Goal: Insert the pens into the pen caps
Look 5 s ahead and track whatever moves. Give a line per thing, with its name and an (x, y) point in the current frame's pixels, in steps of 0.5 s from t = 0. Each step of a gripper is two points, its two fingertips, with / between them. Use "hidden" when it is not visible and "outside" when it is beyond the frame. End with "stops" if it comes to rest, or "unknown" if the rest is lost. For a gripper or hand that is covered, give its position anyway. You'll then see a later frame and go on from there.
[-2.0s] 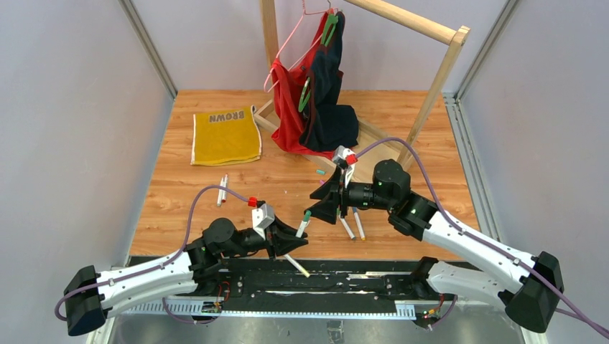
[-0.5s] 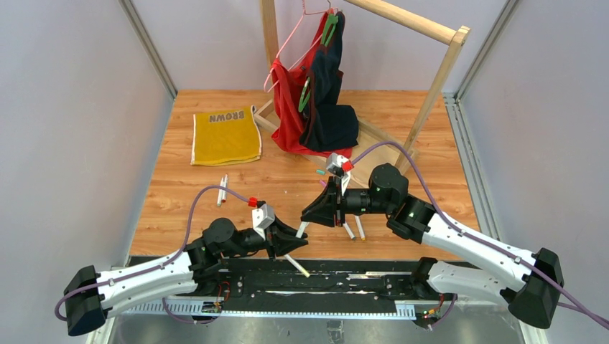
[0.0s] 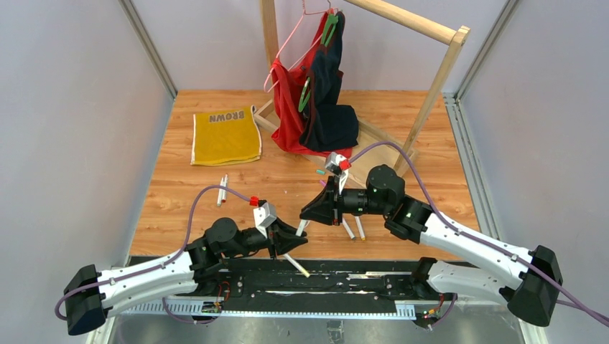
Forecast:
white pen with teal cap: (302, 225) (298, 227) (294, 230) (292, 233) (290, 237) (288, 239) (286, 239) (287, 242) (295, 242) (334, 241) (367, 228)
robot's left gripper: (307, 235)/(308, 238) (303, 238)/(305, 241) (299, 240)/(300, 243) (297, 244)/(298, 246) (295, 248)/(296, 251) (293, 250)/(294, 253) (292, 250)/(294, 252) (292, 254)/(293, 257) (292, 246)/(296, 255) (277, 205)/(292, 218) (269, 205)/(287, 216)
robot's right gripper: (300, 215)/(300, 212) (293, 220)/(294, 218) (290, 224)/(291, 222) (287, 228)/(288, 225) (286, 233)/(287, 230) (284, 235)/(285, 232) (283, 235)/(284, 232) (284, 240)/(284, 238) (293, 242)/(293, 239) (329, 229)/(331, 227) (363, 214)/(366, 212)

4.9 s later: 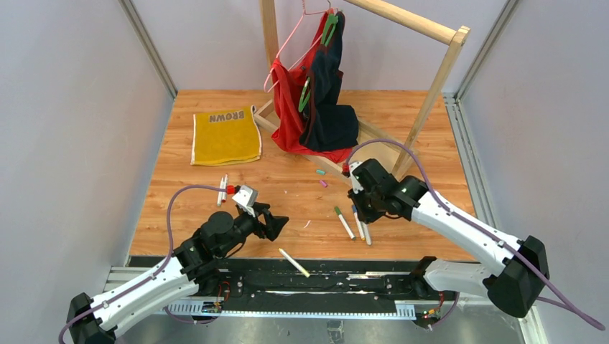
white pen with teal cap: (364, 229) (382, 220) (370, 224) (366, 224) stops
white pen with pink tip: (221, 192) (221, 192) (221, 192) hidden hidden (221, 192) (221, 192) (221, 192) (222, 190) (245, 179) (290, 208)
robot's left gripper: (269, 205)/(288, 216) (265, 205)/(284, 214) (263, 205)/(282, 214) (257, 203)/(280, 211) (225, 196)/(241, 192) (209, 200)/(221, 193) (213, 196)/(220, 192) (215, 197)/(221, 194) (219, 194)/(219, 194) (241, 184)/(242, 184) (296, 215)/(297, 216)
robot's right gripper: (361, 217)/(364, 215) (379, 206)/(382, 204) (364, 210)/(366, 209) (354, 202)/(366, 199) (355, 200)/(366, 196) (350, 200)/(359, 195) (349, 200)/(358, 195) (349, 200)/(357, 195) (349, 200)/(357, 195) (347, 201)/(355, 196) (330, 205)/(337, 199)

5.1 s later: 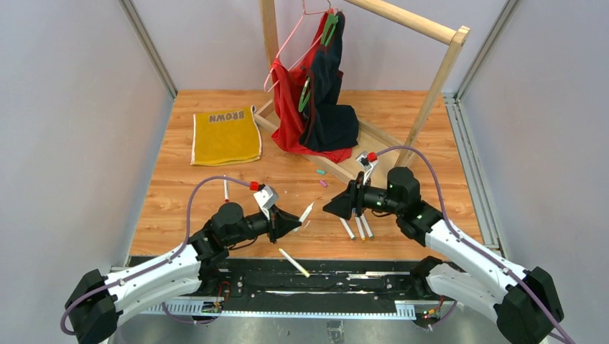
white pen with pink tip: (304, 217) (304, 216) (304, 215) (301, 213) (289, 205) (277, 196) stops
robot's left gripper: (300, 220)/(301, 221) (302, 220)/(302, 220) (300, 217)/(305, 225) (303, 223)/(304, 225) (287, 206)/(289, 208) (281, 205)/(284, 206) stops
robot's right gripper: (324, 207)/(331, 201) (306, 213)/(313, 206) (304, 210)/(305, 209) (302, 210)/(304, 207) (322, 212)/(332, 206) (324, 199)/(334, 195) (318, 189)/(327, 185) (317, 184)/(325, 181) (318, 185)/(323, 183) (319, 185)/(321, 184) (321, 211)/(323, 210)

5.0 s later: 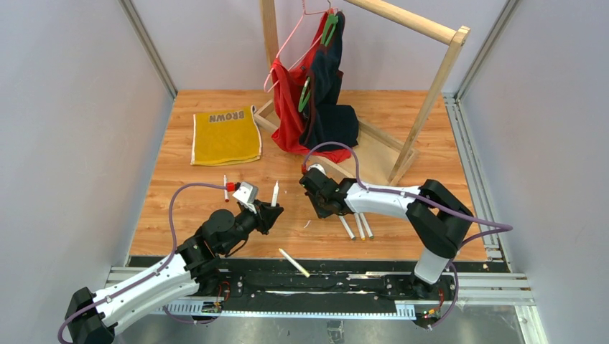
pink pen cap: hidden hidden hidden (291, 168) (286, 172) (278, 177) stops
robot's right gripper: (321, 212)/(323, 211) (319, 212)/(323, 210) (321, 210)/(322, 210) (302, 172)/(303, 171) (283, 167)/(284, 166) (276, 177)/(277, 177) stops

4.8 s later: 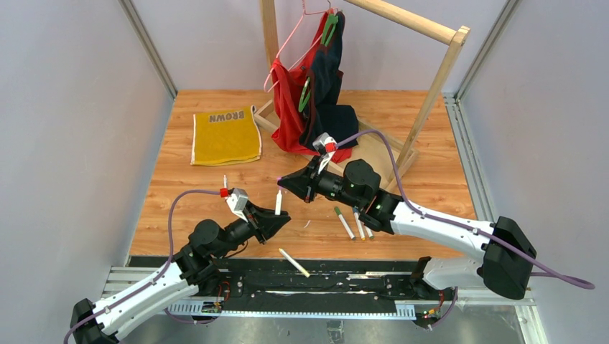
white pen with pink tip: (279, 203) (278, 203) (277, 202) (277, 201) (277, 201) (276, 199) (285, 210) (288, 215) (287, 215) (287, 217) (287, 221)
pink pen cap: (280, 181) (280, 182) (278, 184) (277, 185) (278, 186) (277, 185) (287, 198) (290, 204) (289, 203) (289, 204) (288, 209)
robot's left gripper: (288, 213)/(290, 215) (287, 213)/(289, 214) (287, 211)/(288, 213) (287, 210)/(289, 211) (288, 211)/(290, 212) (288, 211)/(290, 213) (296, 225)/(297, 227) (297, 225)/(297, 228) (296, 224)/(297, 227) (296, 227)/(297, 229) (295, 233)/(296, 235)
robot's right gripper: (279, 179)/(280, 179) (278, 183)/(279, 182) (275, 186)/(276, 185) (276, 186)/(276, 185) (279, 190)/(281, 187) (295, 205)/(302, 193) (292, 200)/(297, 187) (287, 199)/(288, 195) (285, 199)/(286, 197) (285, 203)/(286, 200) (283, 209)/(284, 207)

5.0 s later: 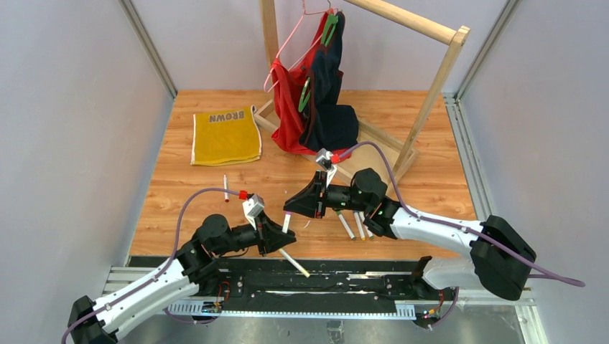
pink pen cap: (288, 210) (287, 212) (286, 212) (286, 212) (288, 213) (288, 213) (286, 214) (285, 215) (285, 219) (283, 220) (278, 219)
robot's left gripper: (295, 233)/(296, 235) (294, 236)/(295, 238) (293, 236)/(294, 238) (292, 235)/(293, 237) (292, 236)/(292, 237) (291, 235)/(292, 237) (289, 236)/(290, 238) (289, 239)/(289, 241) (288, 241)/(288, 243) (286, 243)/(286, 246) (285, 237)/(286, 239)
robot's right gripper: (283, 209)/(284, 207) (282, 211)/(283, 209) (282, 212)/(282, 210) (282, 213)/(283, 211) (284, 214)/(284, 212) (284, 215)/(284, 212) (284, 216)/(284, 214) (281, 219)/(281, 217) (281, 222)/(281, 220) (281, 227)/(281, 225) (274, 225)/(274, 223)

